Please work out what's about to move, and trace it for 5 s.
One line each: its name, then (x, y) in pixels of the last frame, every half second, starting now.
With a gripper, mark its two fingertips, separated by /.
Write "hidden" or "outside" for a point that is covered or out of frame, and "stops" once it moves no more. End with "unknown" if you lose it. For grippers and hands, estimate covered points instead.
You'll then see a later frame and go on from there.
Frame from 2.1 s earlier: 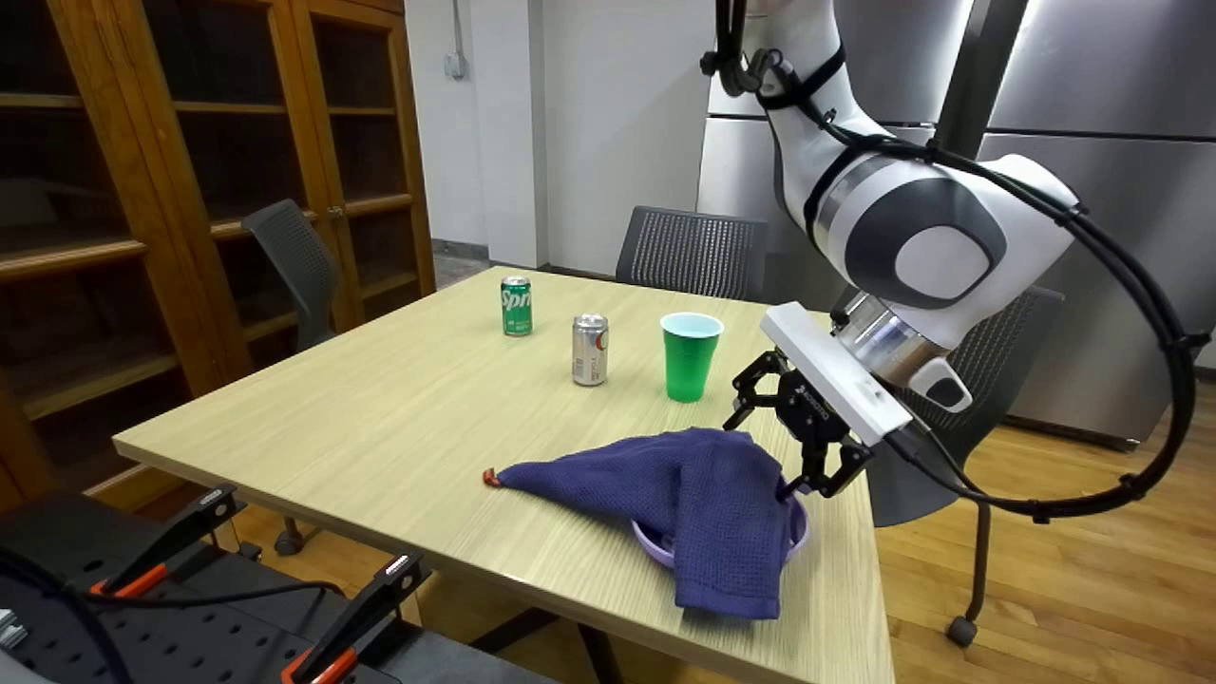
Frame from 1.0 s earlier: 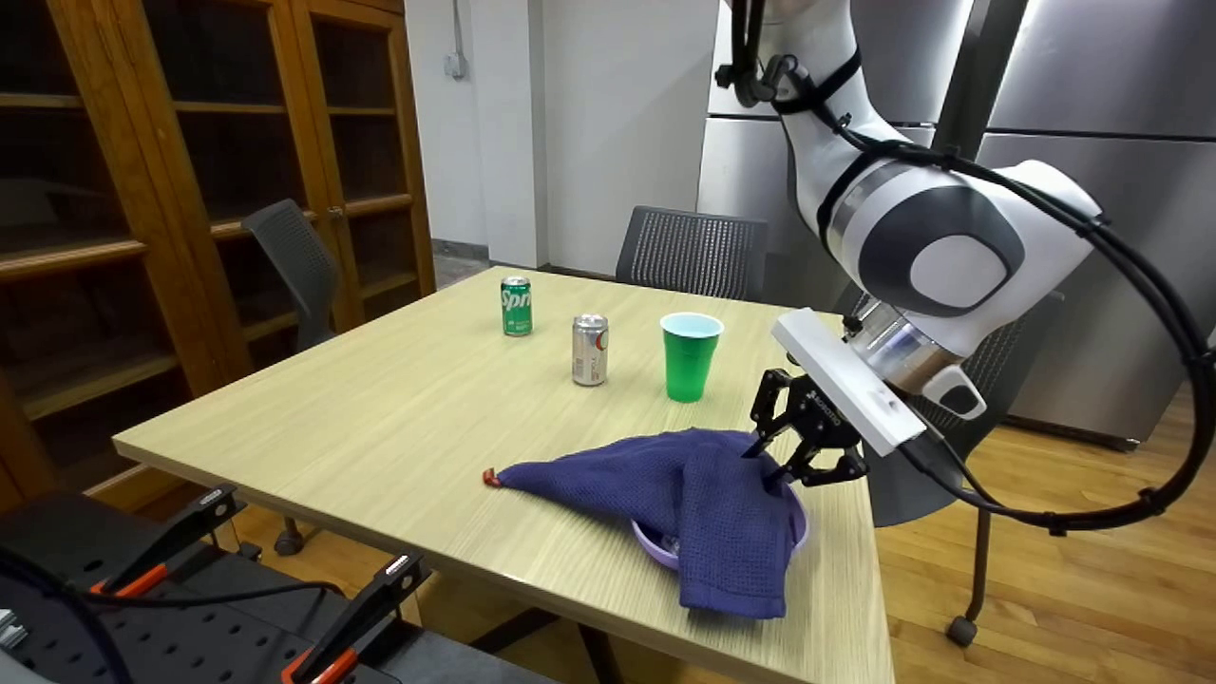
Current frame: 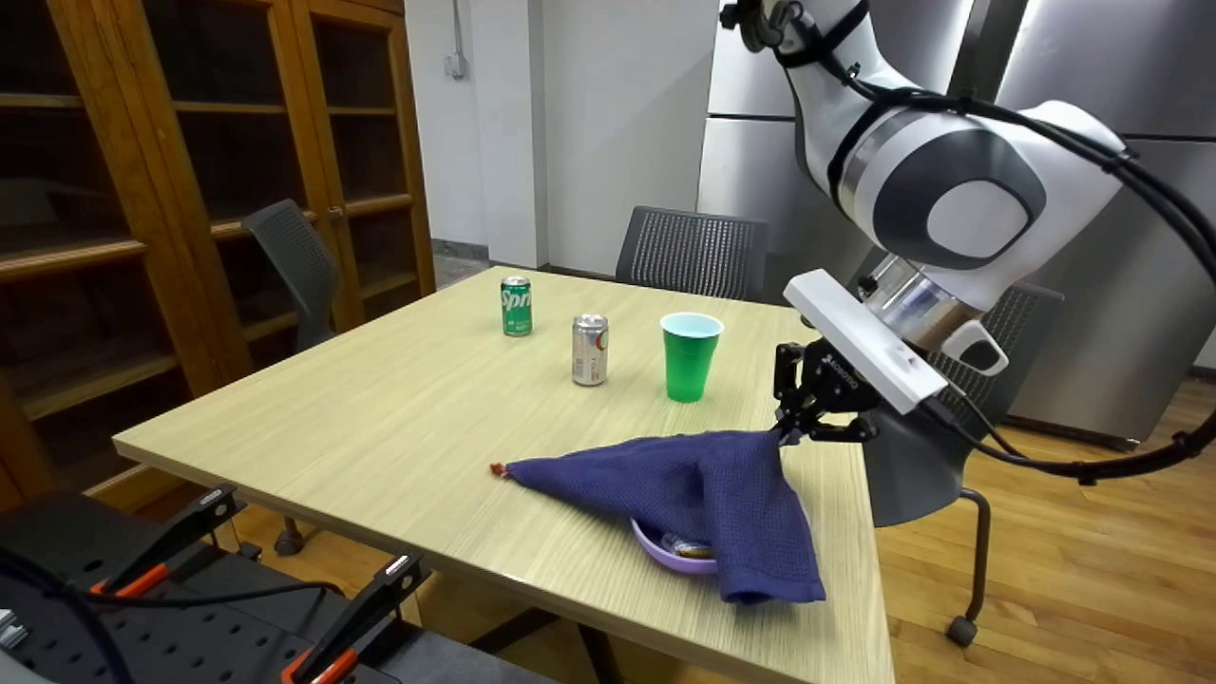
gripper: (774, 447)/(773, 445) (784, 413)/(783, 411) (767, 392)/(765, 391) (768, 394)/(766, 393) (782, 408)/(763, 391) (822, 421)/(768, 377) (844, 439)/(778, 384) (849, 498)/(779, 427) (800, 563)/(738, 480) (753, 591)/(703, 501) (721, 580)/(696, 523)

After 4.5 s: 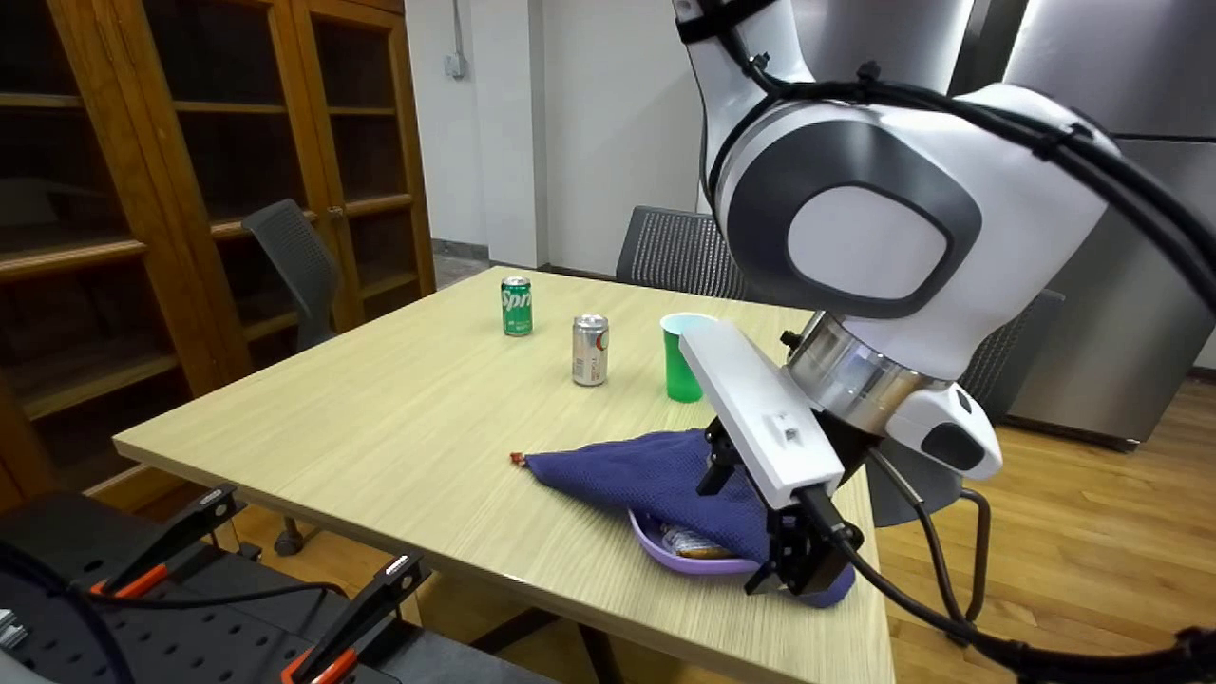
gripper: (755, 591)/(704, 501) (723, 581)/(696, 521) (705, 548)/(703, 542) (713, 560)/(696, 522) (736, 574)/(702, 489) (734, 578)/(706, 488) (727, 577)/(707, 494) (712, 557)/(705, 526) (710, 546)/(710, 545) (718, 532)/(717, 531) (725, 512)/(724, 511)

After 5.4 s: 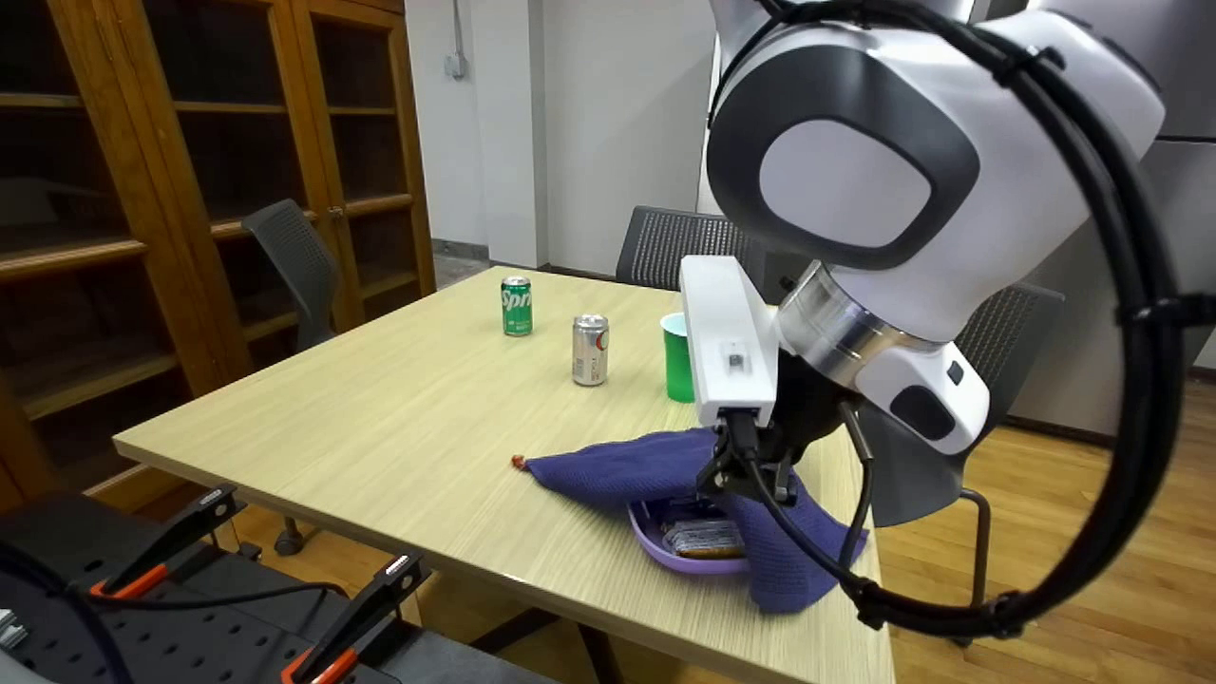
dark blue towel: (718, 488) (724, 496) (729, 504) (725, 512) (718, 519) (714, 520) (710, 529) stops
gripper: (707, 493)/(706, 492) (704, 473)/(704, 472) (712, 459)/(712, 458) (705, 451)/(705, 450) (707, 442)/(707, 441) (704, 437)/(704, 436) (683, 463)/(682, 452) (673, 493)/(669, 441) (674, 494)/(665, 427) (656, 493)/(632, 426) (655, 492)/(630, 426)

